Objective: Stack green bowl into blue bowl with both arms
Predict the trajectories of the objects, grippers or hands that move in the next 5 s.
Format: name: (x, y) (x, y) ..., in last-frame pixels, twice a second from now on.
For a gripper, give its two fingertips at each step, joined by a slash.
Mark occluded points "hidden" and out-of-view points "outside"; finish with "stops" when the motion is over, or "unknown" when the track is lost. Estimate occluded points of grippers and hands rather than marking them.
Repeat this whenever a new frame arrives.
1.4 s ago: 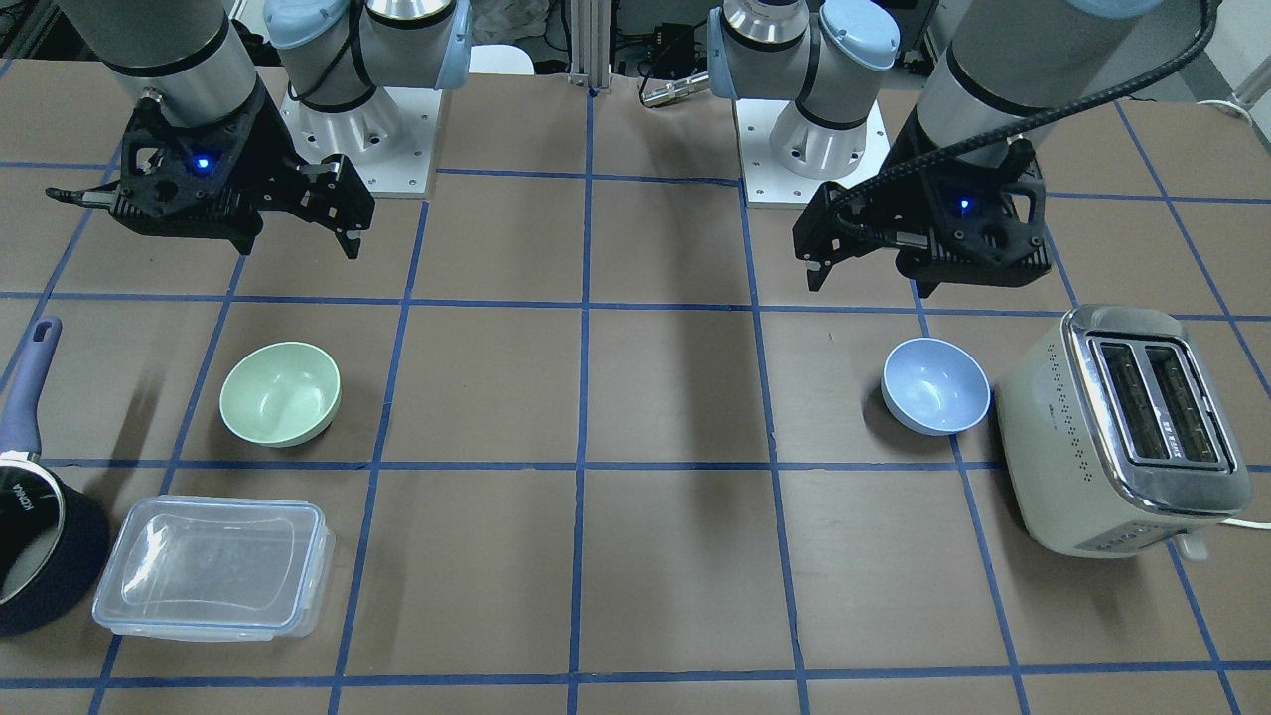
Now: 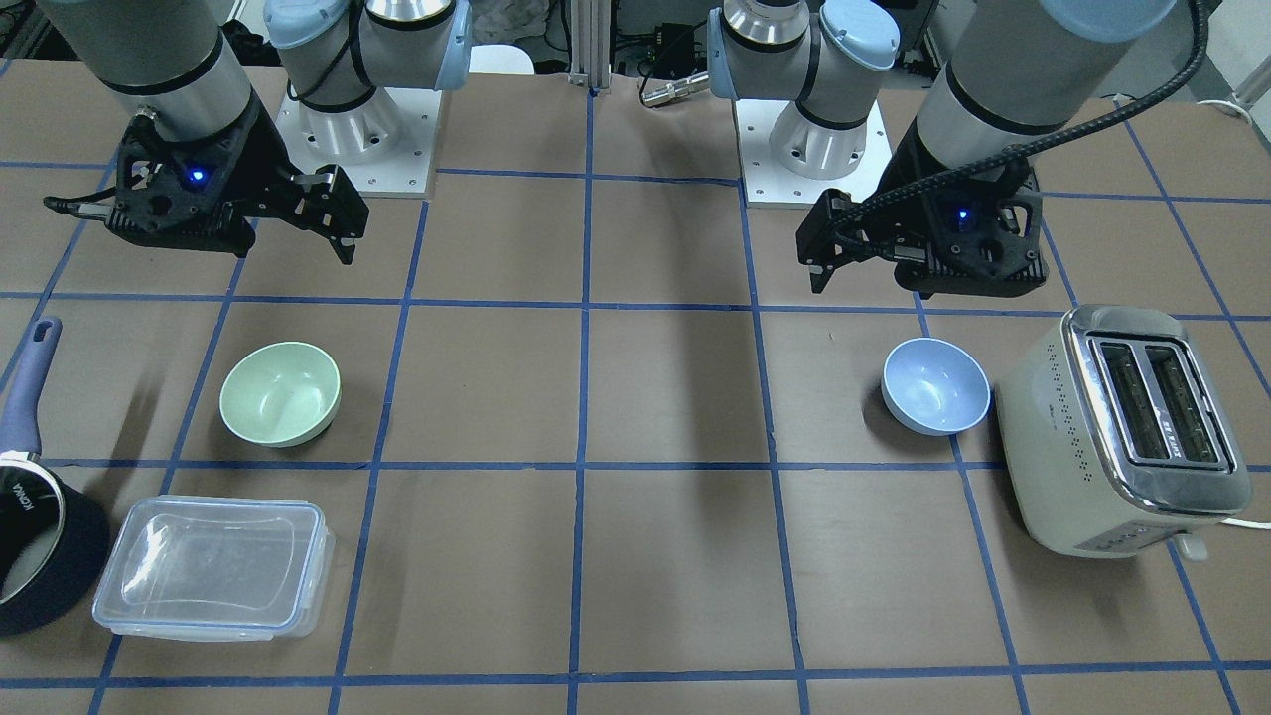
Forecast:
green bowl: (280, 393) (280, 393) (280, 393) (280, 393) (280, 393) (270, 402) (251, 406) (256, 409) (325, 426) (440, 444) (517, 460)
blue bowl: (935, 385) (935, 385) (935, 385) (935, 385) (935, 385) (871, 420) (723, 455) (613, 476) (582, 485) (572, 489) (572, 490)
robot's left gripper: (920, 287)/(823, 282) (927, 298)/(842, 297) (938, 336)/(866, 340) (909, 361)/(846, 362) (891, 379)/(870, 379) (826, 412)/(823, 412) (657, 450)/(654, 451) (547, 476)/(544, 477) (582, 479)/(554, 480) (813, 425)/(718, 417) (962, 334)/(856, 328)
robot's right gripper: (349, 258)/(253, 252) (334, 270)/(240, 264) (212, 341)/(125, 336) (235, 391)/(162, 387) (259, 401)/(201, 399) (234, 404)/(229, 404) (198, 406)/(195, 406) (202, 411)/(198, 411) (259, 423)/(256, 423) (387, 446)/(383, 446) (510, 457)/(506, 457)

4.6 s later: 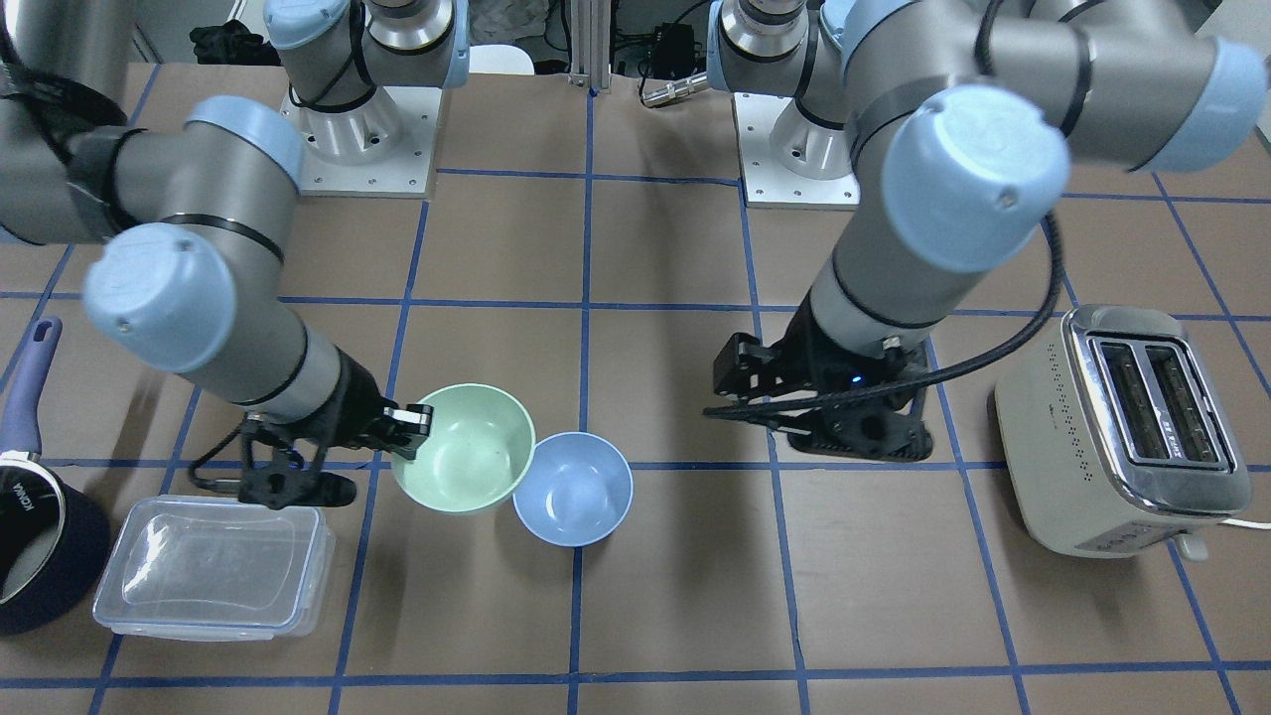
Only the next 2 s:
green bowl: (463, 447) (526, 462) (572, 474) stops
robot's left gripper: (841, 411)/(744, 404) (976, 324)/(870, 319) (977, 305)/(873, 302) (965, 318)/(865, 315) (960, 329)/(861, 326)
robot's right gripper: (412, 448)/(409, 448) (515, 458)/(511, 458) (524, 470)/(509, 469) (479, 437)/(399, 430) (338, 318)/(241, 308)

